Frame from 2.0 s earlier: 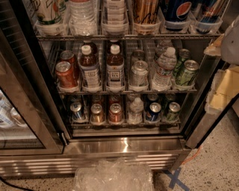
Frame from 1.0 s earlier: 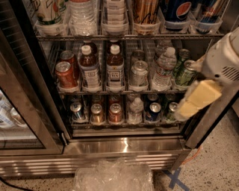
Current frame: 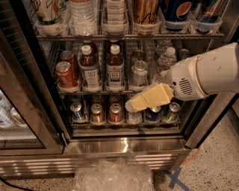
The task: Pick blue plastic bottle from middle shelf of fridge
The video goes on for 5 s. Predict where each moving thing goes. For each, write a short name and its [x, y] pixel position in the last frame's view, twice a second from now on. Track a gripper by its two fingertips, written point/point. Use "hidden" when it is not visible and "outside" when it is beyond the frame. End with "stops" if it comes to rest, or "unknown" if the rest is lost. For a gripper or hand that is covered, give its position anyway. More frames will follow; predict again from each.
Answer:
robot gripper with yellow fingers: [127, 107]/[161, 74] [122, 107]/[156, 77] [104, 107]/[144, 83] [80, 108]/[128, 91] [72, 108]/[126, 96] [72, 106]/[128, 98] [71, 102]/[127, 96] [71, 98]/[124, 98] [73, 104]/[125, 106] [78, 101]/[129, 105] [85, 90]/[135, 96]

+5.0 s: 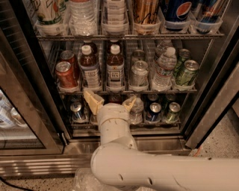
robot gripper with yellow fingers: [85, 90]/[135, 96] [89, 85]/[140, 91] [88, 84]/[139, 91] [93, 83]/[135, 86] [98, 83]/[135, 84] [102, 82]/[135, 81] [102, 82]/[134, 81] [101, 80]/[133, 77] [102, 74]/[133, 70] [101, 71]/[132, 66] [102, 69]/[129, 65]

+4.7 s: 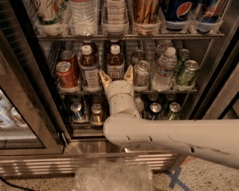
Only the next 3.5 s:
tea bottle with blue label: [115, 69] [115, 69] [115, 69] [115, 68] [116, 68] [117, 68] [118, 68] [121, 69]
robot gripper with yellow fingers: [100, 70]/[131, 65] [102, 69]/[128, 65] [104, 68]/[126, 64] [104, 67]/[126, 64] [105, 66]/[127, 63] [105, 64]/[129, 63] [106, 62]/[131, 62] [108, 62]/[134, 62]

